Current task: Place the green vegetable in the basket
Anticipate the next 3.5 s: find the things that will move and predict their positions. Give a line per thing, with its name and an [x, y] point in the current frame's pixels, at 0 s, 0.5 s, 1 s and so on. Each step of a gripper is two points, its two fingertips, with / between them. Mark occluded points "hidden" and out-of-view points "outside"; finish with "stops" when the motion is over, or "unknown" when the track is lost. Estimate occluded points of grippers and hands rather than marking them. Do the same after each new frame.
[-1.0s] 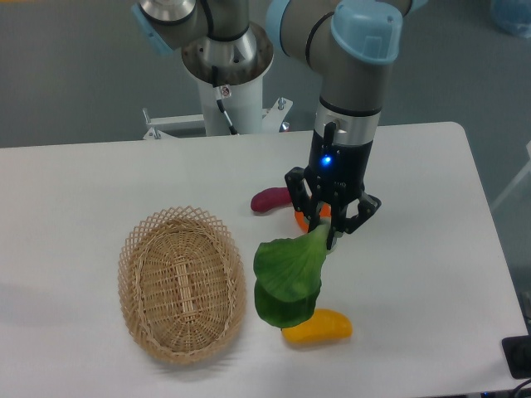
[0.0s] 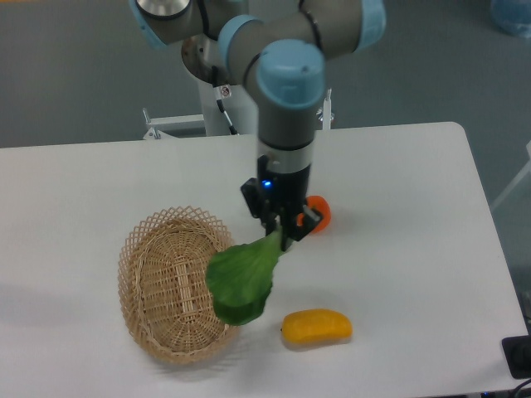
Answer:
green bok choy: [244, 277] [195, 290] [170, 296] stops
black two-finger gripper: [270, 237]/[286, 248] [219, 250]/[233, 261] [191, 258]/[210, 271] [187, 260]/[215, 278] [183, 262]/[220, 284] [250, 263]/[297, 286] [315, 223]/[366, 249] [364, 187]/[418, 216]

